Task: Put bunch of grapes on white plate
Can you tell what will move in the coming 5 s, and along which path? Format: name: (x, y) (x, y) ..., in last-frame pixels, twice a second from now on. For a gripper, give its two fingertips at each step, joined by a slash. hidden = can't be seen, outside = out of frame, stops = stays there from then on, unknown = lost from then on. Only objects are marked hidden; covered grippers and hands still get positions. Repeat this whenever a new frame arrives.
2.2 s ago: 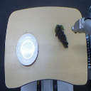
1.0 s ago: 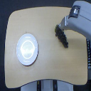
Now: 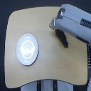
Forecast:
bunch of dark grapes: (61, 36) (61, 36) (61, 36) (62, 36) (62, 36) (62, 36) (61, 34) (58, 28) (53, 27) (43, 33) (32, 42)
robot gripper: (53, 29)/(65, 30) (55, 31)/(66, 31) (56, 32)/(66, 32) (56, 32)/(65, 33) (58, 32)/(64, 32) (59, 32)/(63, 32) (58, 30)/(61, 30) (56, 24)/(59, 24) (51, 23)/(54, 23) (41, 29)/(44, 30) (30, 38)/(33, 38)

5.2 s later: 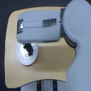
bunch of dark grapes: (28, 45) (24, 50) (23, 53) (24, 53) (25, 54) (26, 54) (26, 54) (26, 54) (27, 53) (27, 52) (27, 52)
white oval plate: (27, 49) (27, 49) (27, 49) (27, 49) (27, 50) (27, 51) stops
robot gripper: (25, 42)/(28, 42) (22, 47)/(25, 46) (20, 50)/(23, 50) (21, 51)/(24, 51) (23, 52)/(25, 52) (23, 53)/(27, 52) (22, 52)/(28, 52) (22, 52)/(30, 51) (20, 50)/(30, 50) (15, 46)/(26, 46) (11, 41)/(22, 41)

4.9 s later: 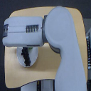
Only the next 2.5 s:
robot gripper: (11, 42)/(22, 43) (12, 36)/(24, 37) (13, 30)/(26, 31) (28, 26)/(41, 27) (45, 23)/(59, 24) (58, 23)/(71, 24)

